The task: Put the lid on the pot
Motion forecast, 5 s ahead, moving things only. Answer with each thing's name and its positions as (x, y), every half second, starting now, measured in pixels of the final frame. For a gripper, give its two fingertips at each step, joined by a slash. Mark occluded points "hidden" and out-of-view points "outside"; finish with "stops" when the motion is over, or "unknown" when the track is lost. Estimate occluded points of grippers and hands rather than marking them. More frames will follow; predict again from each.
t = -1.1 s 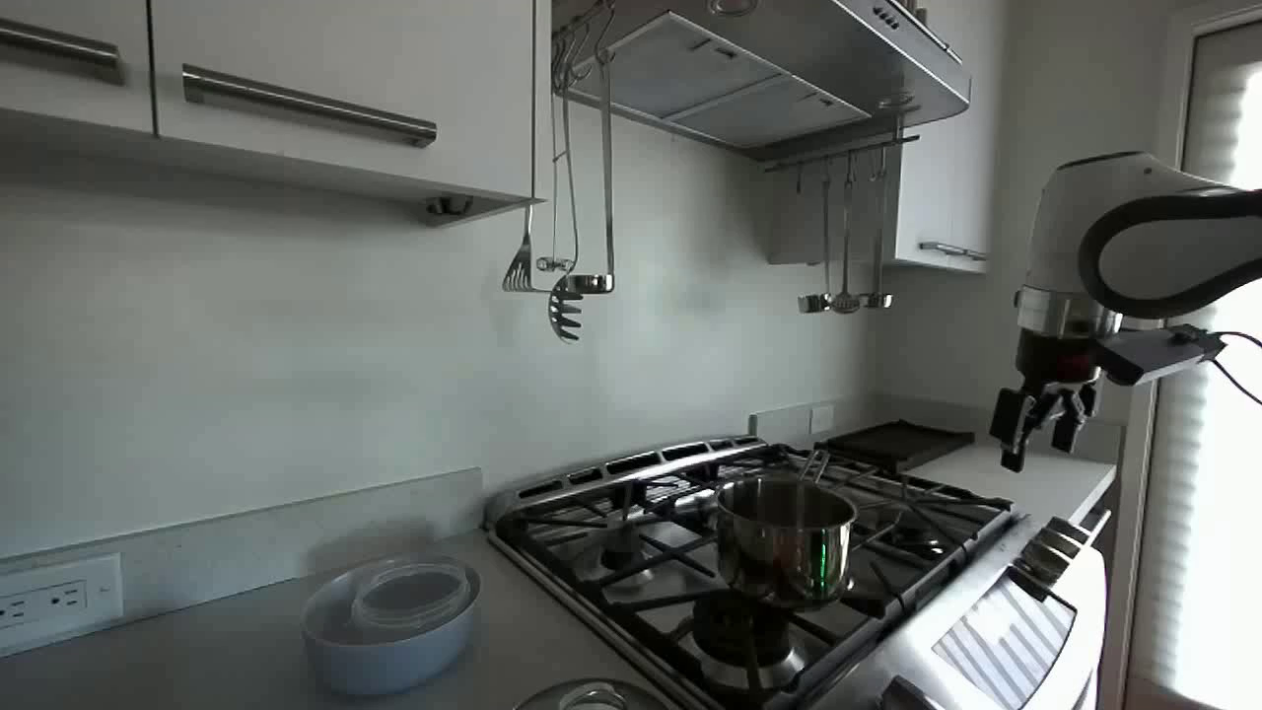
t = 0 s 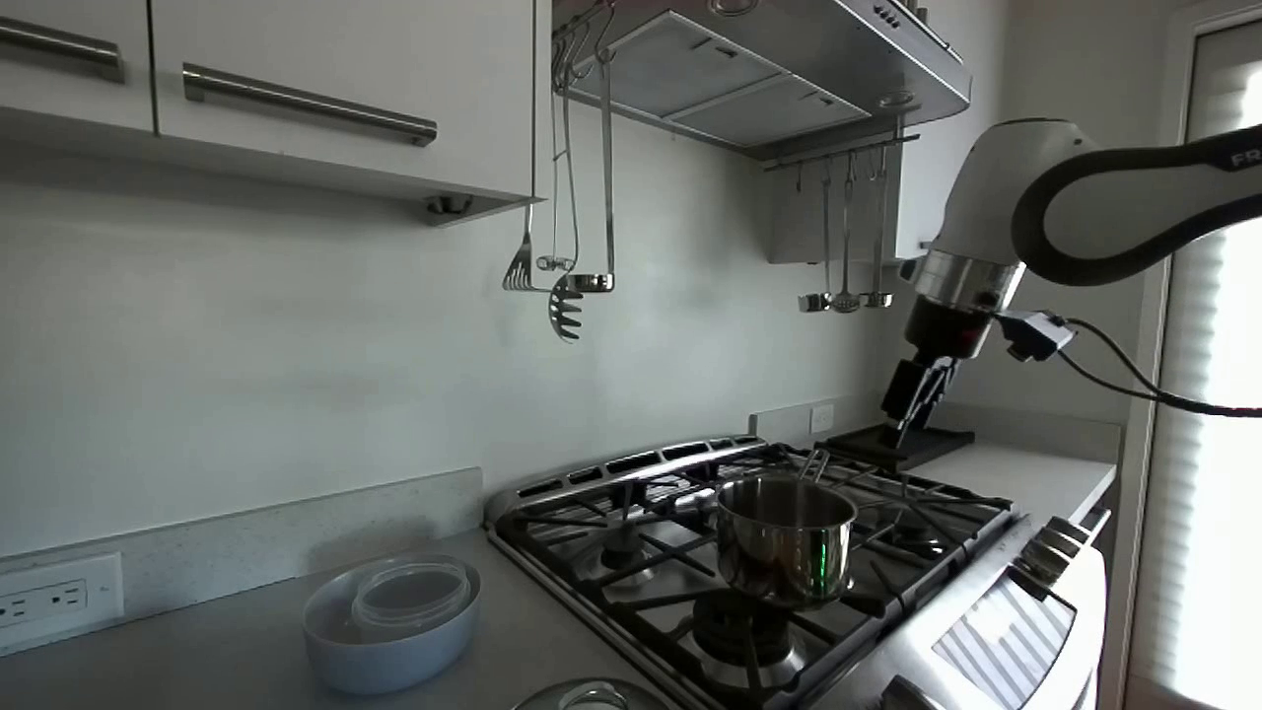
glass pot lid: (590, 708) (590, 708) (590, 708) (590, 708) (590, 708) (590, 708) (589, 708) (586, 708) (584, 708) (588, 698) (615, 632)
gripper: (912, 427)/(887, 444) (788, 430)/(778, 448) (698, 489)/(709, 512) (668, 522)/(686, 548) (667, 568)/(690, 606) (645, 619)/(667, 680) (602, 635)/(611, 707) (577, 660)/outside (569, 678)/(568, 693) (573, 675)/(573, 687) (601, 572)/(601, 580)

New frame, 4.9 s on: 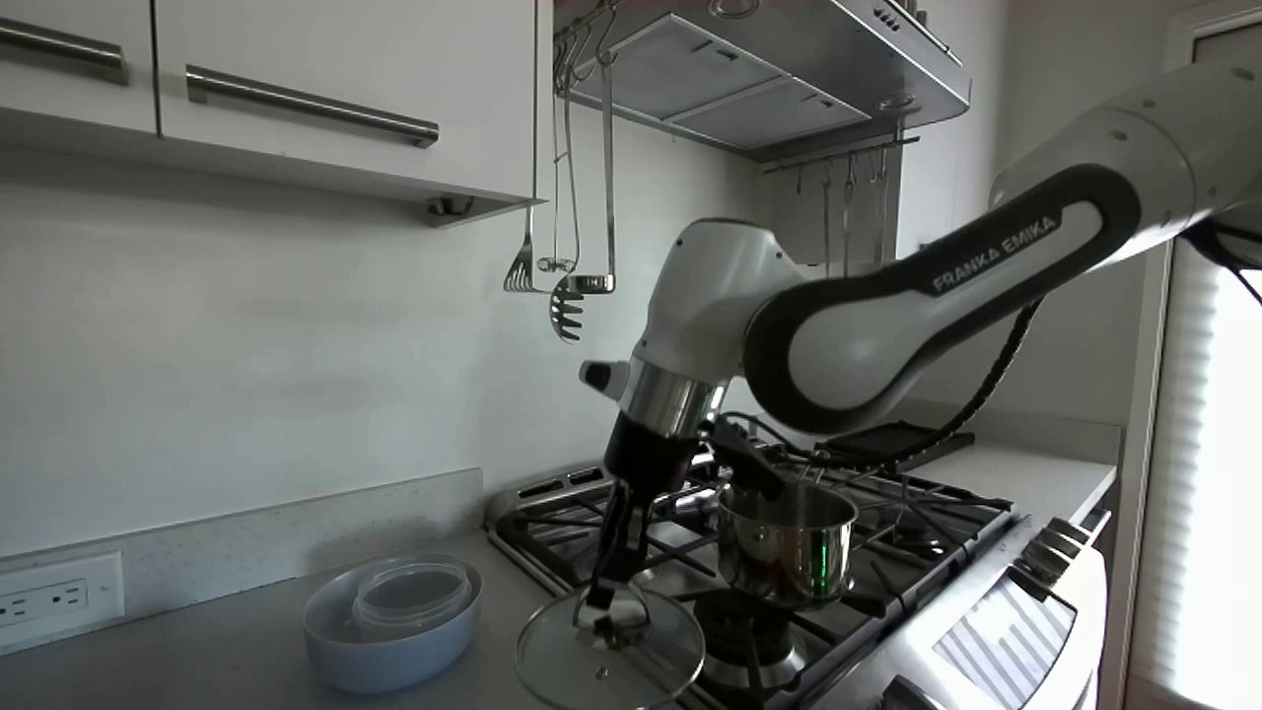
glass pot lid: (609, 647) (656, 534) (703, 487) (717, 479) (741, 467) (756, 471) (761, 477) (769, 486) (778, 492) stops
gripper: (596, 591)/(596, 600) (644, 477)/(644, 483) (697, 434)/(696, 439) (704, 439)/(702, 444) (729, 422)/(727, 426) (754, 429)/(752, 433) (756, 439)/(752, 442) (761, 445)/(757, 449) (773, 456)/(769, 459) (778, 454)/(771, 461) (795, 413)/(777, 430)

